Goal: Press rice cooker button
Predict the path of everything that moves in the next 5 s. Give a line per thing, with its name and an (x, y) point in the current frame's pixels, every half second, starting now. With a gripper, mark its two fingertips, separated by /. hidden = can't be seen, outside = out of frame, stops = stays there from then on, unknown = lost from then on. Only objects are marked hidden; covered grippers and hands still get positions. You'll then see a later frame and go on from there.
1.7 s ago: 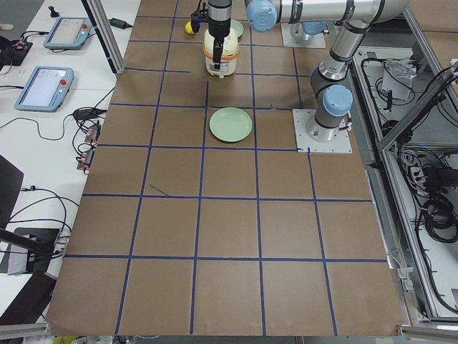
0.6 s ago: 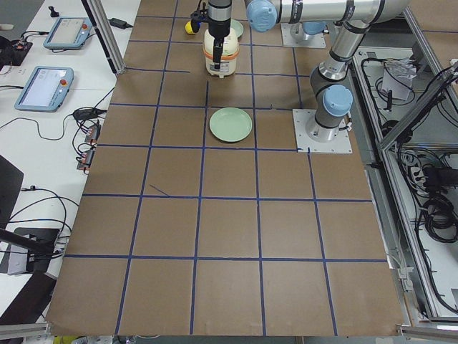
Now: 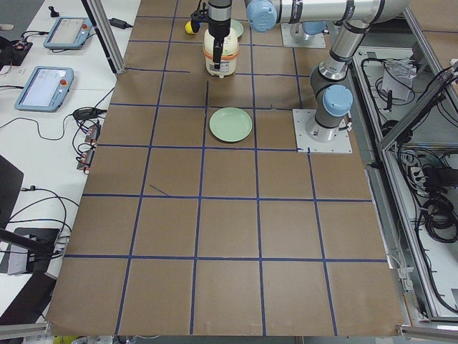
robot's right gripper: outside outside outside outside outside (225, 11)/(225, 10) (222, 23)/(222, 23) (222, 26)/(222, 26) stops

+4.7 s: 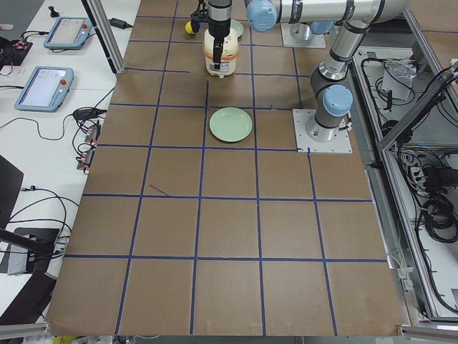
white rice cooker lid: (221, 39) (221, 39) (221, 39) (221, 37) (221, 35) (220, 33) (221, 31) stops
robot's right gripper: (220, 29)/(220, 29) (219, 29)/(219, 29) (219, 30)/(219, 29) (219, 30)/(219, 30) (218, 28)/(218, 27) (216, 20)/(216, 17) (213, 5)/outside outside outside outside outside

